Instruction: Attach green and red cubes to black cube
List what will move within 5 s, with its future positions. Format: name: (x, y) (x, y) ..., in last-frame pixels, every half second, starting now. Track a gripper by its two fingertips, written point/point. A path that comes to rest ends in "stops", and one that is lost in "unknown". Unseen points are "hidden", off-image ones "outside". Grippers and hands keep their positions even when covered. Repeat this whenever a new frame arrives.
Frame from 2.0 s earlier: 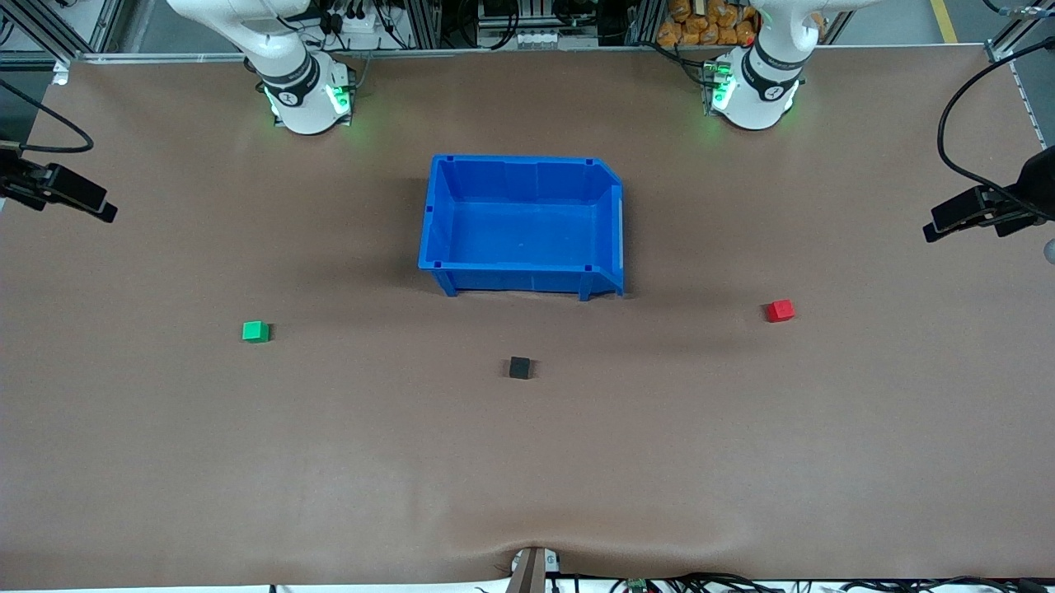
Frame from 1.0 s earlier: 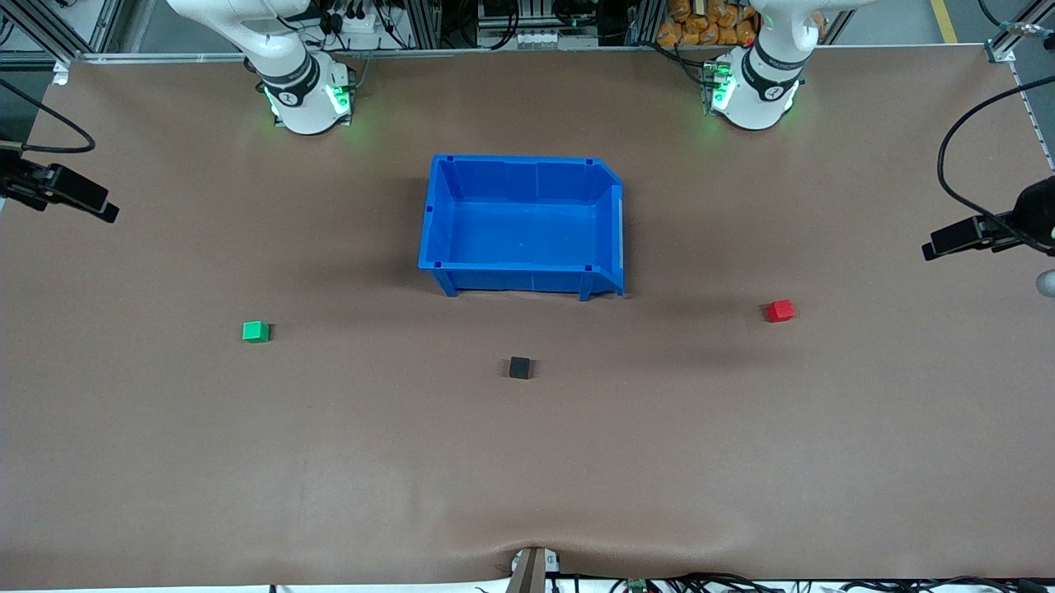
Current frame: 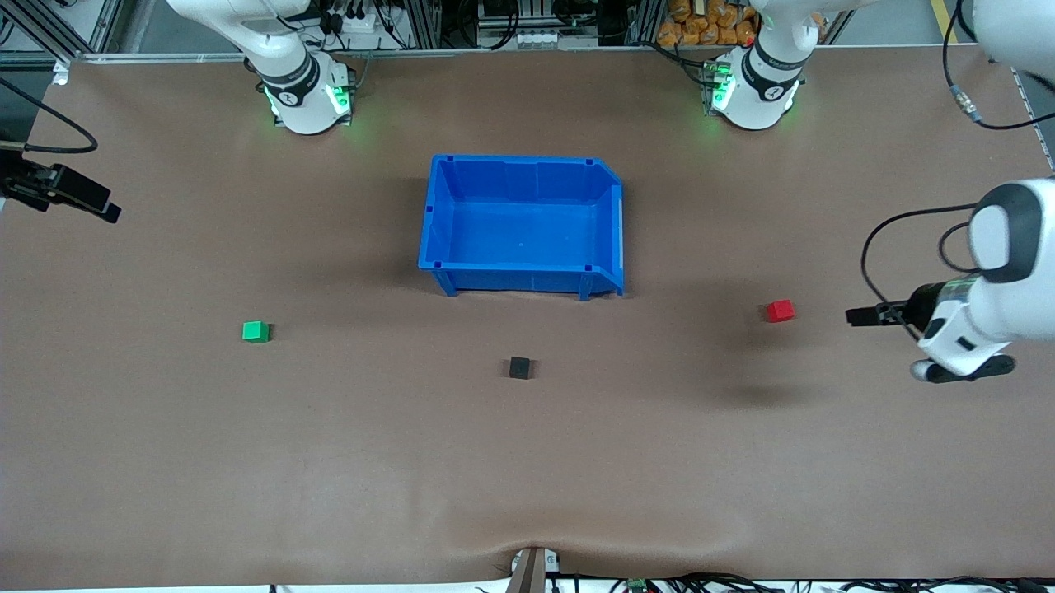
red cube: (780, 310) (780, 310) (780, 310) (780, 310) (780, 310) (780, 310) (780, 334) (733, 369) (705, 393) (679, 413) (633, 422)
robot's left gripper: (853, 319)/(903, 312) (804, 323)/(848, 318) (776, 319)/(819, 316) (760, 324)/(801, 322) (763, 323)/(800, 321) (775, 320)/(792, 319) (779, 342)/(796, 339) (734, 382)/(749, 374) (697, 412)/(711, 401) (691, 428)/(701, 414) (636, 433)/(639, 415)
robot's right gripper: (52, 206)/(116, 216) (52, 206)/(116, 216) (58, 210)/(121, 220) (83, 229)/(144, 239) (118, 257)/(174, 268) (151, 279)/(202, 290) (195, 318)/(241, 326) (217, 330)/(260, 336) (225, 328)/(268, 324) (229, 335)/(270, 324) (240, 334)/(270, 328)

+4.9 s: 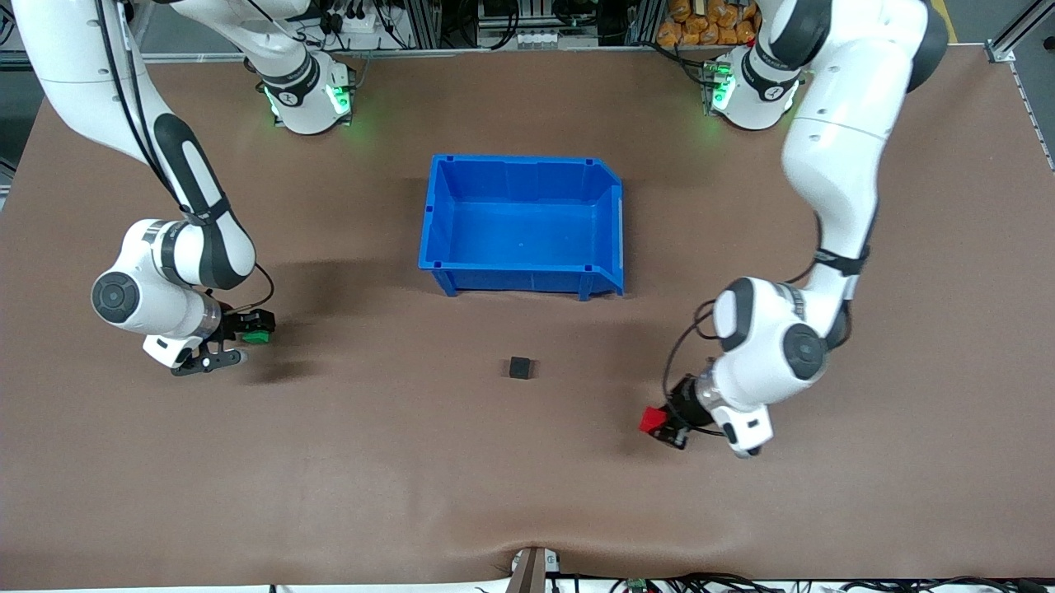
green cube: (256, 331) (254, 336) (253, 357) (310, 371) hidden hidden hidden hidden hidden hidden hidden
red cube: (653, 422) (598, 413) (571, 398) (560, 384) (555, 375) (551, 370) (548, 368) stops
robot's left gripper: (657, 434)/(662, 416) (595, 423)/(594, 404) (565, 405)/(565, 387) (567, 395)/(569, 377) (562, 385)/(564, 367) (555, 379)/(557, 361) (551, 375)/(554, 358) (551, 374)/(552, 357) (548, 375)/(549, 357) (546, 379)/(548, 358) (553, 393)/(557, 351)
robot's right gripper: (233, 336)/(270, 327) (249, 333)/(266, 329) (228, 363)/(242, 348) (304, 387)/(308, 366) (395, 380)/(395, 360) (427, 366)/(428, 347) (440, 359)/(443, 340) (452, 353)/(456, 334) (469, 362)/(473, 343) (473, 367)/(476, 348) (482, 370)/(486, 352)

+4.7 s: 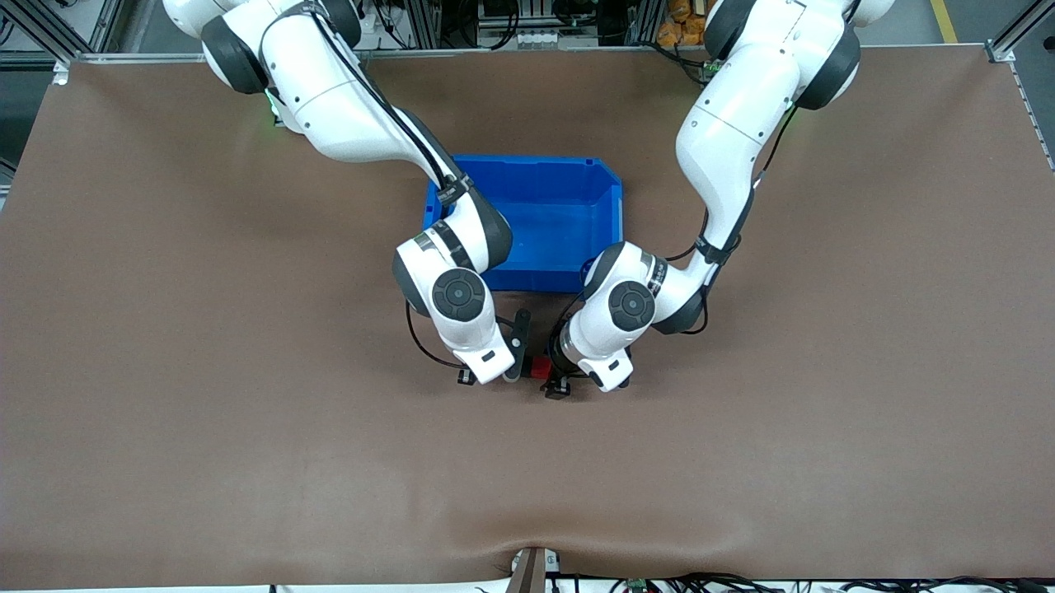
robot's left gripper: (546, 386)/(549, 353) (571, 399)/(579, 355) (637, 415)/(655, 373) (693, 426)/(724, 389) (776, 422)/(821, 396) (863, 377)/(922, 362) (918, 292)/(984, 279) (922, 235)/(987, 223) (930, 222)/(997, 212) (944, 224)/(1014, 214) (939, 220)/(1010, 214)
robot's right gripper: (475, 368)/(479, 350) (489, 370)/(493, 352) (497, 366)/(501, 349) (500, 369)/(504, 352) (499, 377)/(506, 348) (473, 391)/(486, 349) (359, 396)/(388, 351) (186, 360)/(236, 318) (89, 263)/(155, 242) (77, 220)/(142, 217) (46, 197)/(110, 201)

